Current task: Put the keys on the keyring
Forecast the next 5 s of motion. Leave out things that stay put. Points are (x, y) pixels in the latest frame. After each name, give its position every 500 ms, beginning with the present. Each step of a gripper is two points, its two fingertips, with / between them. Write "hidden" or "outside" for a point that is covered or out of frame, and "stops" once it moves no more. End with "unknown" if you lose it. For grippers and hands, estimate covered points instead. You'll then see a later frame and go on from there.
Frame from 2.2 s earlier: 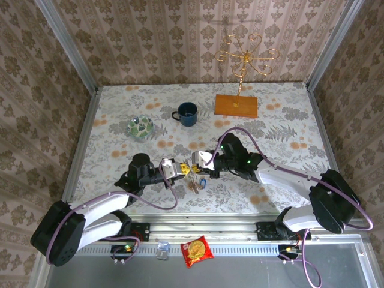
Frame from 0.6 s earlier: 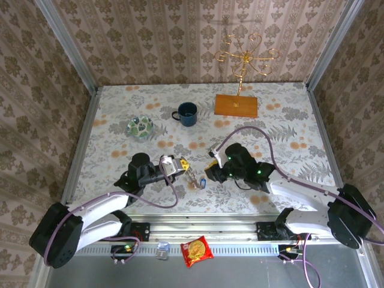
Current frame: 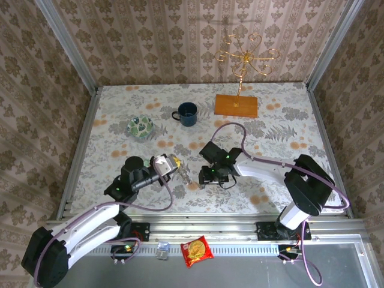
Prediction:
metal keyring with yellow tab: (184, 172) (184, 175) (184, 175) (184, 176) (184, 176) (184, 176) (184, 176) (186, 177) (188, 178) (191, 179) (192, 180)
key with blue tag: (202, 185) hidden hidden hidden hidden hidden hidden hidden hidden (200, 176) (197, 174)
robot's left gripper: (179, 161)/(180, 161) (179, 162)/(179, 163) (179, 163)/(179, 163) (179, 164)/(179, 164) (179, 165)/(179, 165) (179, 165)/(180, 166) (179, 165)/(180, 166) (180, 165)/(181, 166) (185, 165)/(185, 165) (191, 169)/(191, 170) (192, 171)/(192, 171)
robot's right gripper: (202, 182)/(209, 182) (204, 191)/(211, 195) (200, 190)/(207, 195) (198, 189)/(204, 193) (198, 188)/(203, 192) (199, 188)/(202, 190) (201, 189)/(201, 189) (203, 180)/(203, 180) (206, 166)/(206, 166) (201, 171)/(201, 171) (196, 169)/(196, 169)

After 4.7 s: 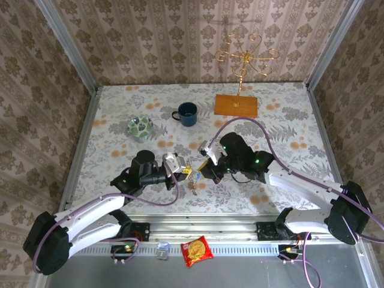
robot's right gripper: (198, 171)/(198, 170) (195, 169)/(195, 169) (194, 170)/(194, 170) (195, 171)/(195, 171) (195, 172)/(195, 172) (195, 171)/(195, 171) (196, 162)/(197, 162) (197, 167)/(198, 167) stops

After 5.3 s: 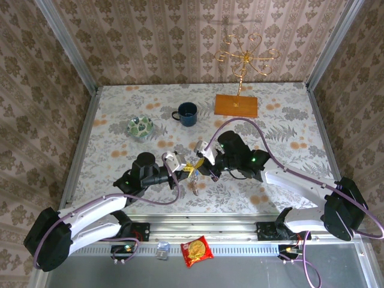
metal keyring with yellow tab: (193, 178) (193, 177) (192, 176) (192, 173) (190, 172) (192, 171) (195, 171) stops
robot's left gripper: (194, 168)/(194, 168) (193, 167)/(193, 168) (191, 165)/(192, 166) (189, 163)/(189, 163) (189, 161)/(189, 162) (192, 160)/(192, 160) stops
robot's right gripper: (195, 167)/(195, 167) (194, 166)/(194, 165) (193, 163)/(193, 163) (192, 160)/(192, 160) (191, 160)/(193, 159) (201, 157)/(204, 153) (202, 170)/(204, 161) (197, 168)/(199, 159) (196, 166)/(198, 158) (196, 165)/(197, 161) (196, 163)/(197, 163)

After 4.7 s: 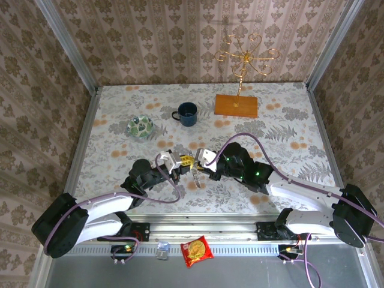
metal keyring with yellow tab: (194, 170) (196, 169) (193, 170) (195, 172) (194, 172) (195, 170) (200, 176) (200, 179) (199, 181) stops
key with blue tag: (196, 165) (196, 164) (197, 166) (199, 167) (198, 169) (198, 167) (202, 172) (203, 176) (202, 178) (202, 179) (200, 176)
robot's left gripper: (194, 159)/(194, 159) (194, 159)/(195, 159) (195, 158)/(195, 159) (197, 162)/(198, 162) (198, 162)/(198, 162) (198, 160)/(198, 161) (200, 163)/(201, 166) (199, 165)/(200, 170) (196, 168)/(198, 175) (199, 173)/(199, 173) (197, 172)/(197, 173)
robot's right gripper: (196, 165)/(197, 161) (196, 164)/(196, 164) (200, 165)/(201, 158) (202, 163)/(203, 157) (199, 164)/(200, 160) (198, 162)/(198, 162) (201, 167)/(201, 167) (202, 171)/(202, 171) (200, 173)/(200, 172) (198, 173)/(198, 173) (202, 175)/(203, 169)

